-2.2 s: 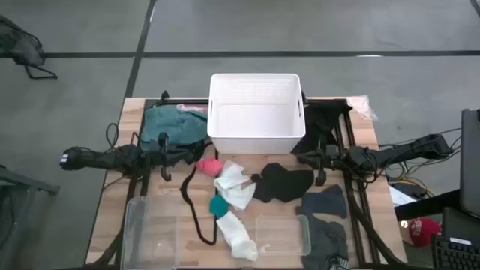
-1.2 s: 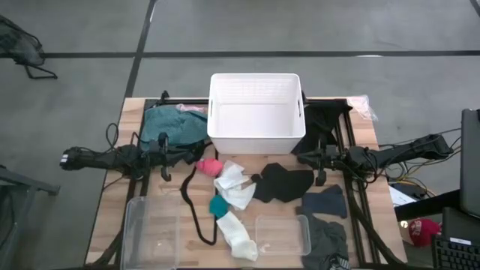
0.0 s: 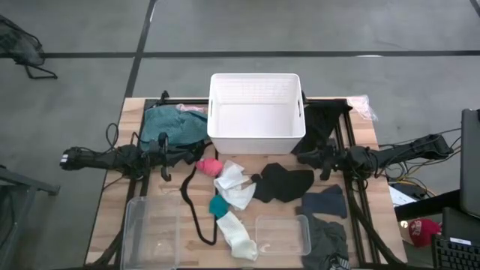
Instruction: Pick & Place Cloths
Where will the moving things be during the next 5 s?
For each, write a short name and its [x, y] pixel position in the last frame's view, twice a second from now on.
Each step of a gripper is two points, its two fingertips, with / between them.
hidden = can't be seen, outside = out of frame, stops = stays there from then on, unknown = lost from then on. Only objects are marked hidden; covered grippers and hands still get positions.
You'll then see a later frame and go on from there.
robot's right gripper: [297, 156]/[297, 156] [297, 154]/[297, 154] [305, 158]/[305, 157] [324, 141]/[327, 141] [322, 140]/[332, 143] [320, 136]/[329, 140] [318, 126]/[329, 130] [317, 123]/[328, 126] [314, 129]/[319, 129] [319, 121]/[319, 121] [337, 96]/[337, 96]

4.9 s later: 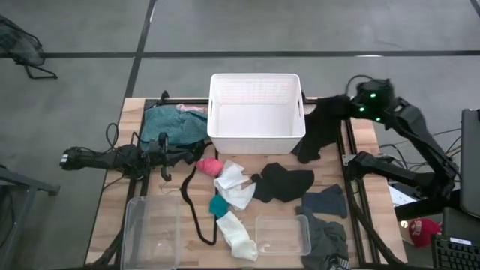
black shirt: [323, 122] [338, 117] [335, 89] [307, 81] [282, 96] [280, 106] [284, 117] [278, 120] stops
robot's right gripper: [333, 102]/[334, 102] [343, 74]/[343, 74] [338, 46]/[338, 46] [297, 34]/[297, 33] [252, 63]/[253, 63] [254, 83]/[259, 79] [278, 105]/[287, 98] [291, 107]/[300, 99] [316, 124]/[326, 116] [314, 139]/[323, 129] [306, 137]/[313, 129]

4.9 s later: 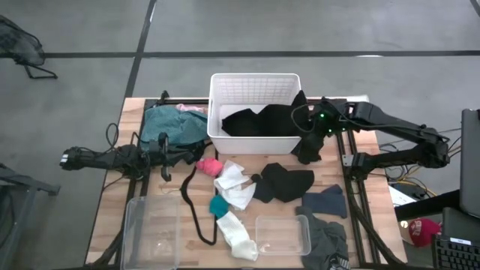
black shirt: [275, 121] [275, 121] [277, 117] [267, 115] [263, 120] [261, 123] stops
robot's right gripper: [307, 137]/[315, 128] [310, 132]/[311, 131] [304, 103]/[304, 102] [277, 87]/[277, 87] [268, 103]/[271, 100] [279, 108]/[287, 100] [305, 126]/[314, 118] [318, 155]/[324, 147] [305, 174]/[309, 165] [302, 185]/[305, 176] [286, 192]/[291, 182]

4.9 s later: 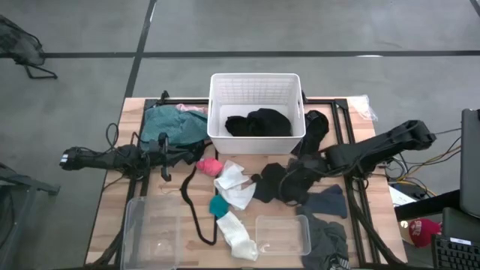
black underwear: [282, 183] [282, 183] [281, 183] [274, 192] [268, 202] [272, 211] [276, 221] [280, 229] [279, 231] stops
robot's right gripper: [289, 191]/[293, 182] [277, 195]/[284, 182] [278, 196]/[283, 188] [271, 193]/[272, 192] [278, 206]/[279, 205] [287, 238]/[287, 236] [289, 234]/[289, 232] [288, 236]/[289, 235] [290, 237]/[291, 234] [289, 247]/[290, 237] [296, 249]/[296, 237]

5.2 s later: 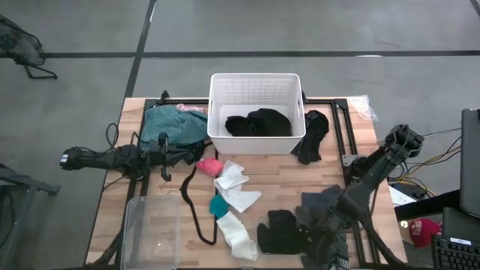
gray underwear: [325, 241] [325, 241] [325, 241] [324, 240] [324, 237] [324, 232] [324, 221] [296, 229] [280, 228] [279, 234] [279, 238]
robot's right gripper: [305, 253]/[306, 240] [328, 255]/[332, 239] [326, 254]/[331, 239] [325, 242]/[332, 230] [329, 236]/[329, 235] [332, 231]/[332, 231] [331, 220]/[331, 220] [306, 229]/[307, 229] [288, 226]/[289, 225] [288, 233]/[288, 233] [295, 241]/[295, 240]

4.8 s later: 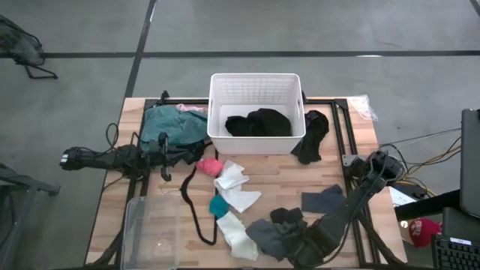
robot's right gripper: [293, 238]/[293, 238] [297, 242]/[295, 238] [299, 242]/[296, 230] [303, 187]/[308, 175] [315, 149]/[324, 146] [311, 153]/[320, 152] [314, 138]/[324, 141] [306, 148]/[311, 143] [300, 153]/[307, 147] [304, 149]/[308, 146] [304, 145]/[304, 145]

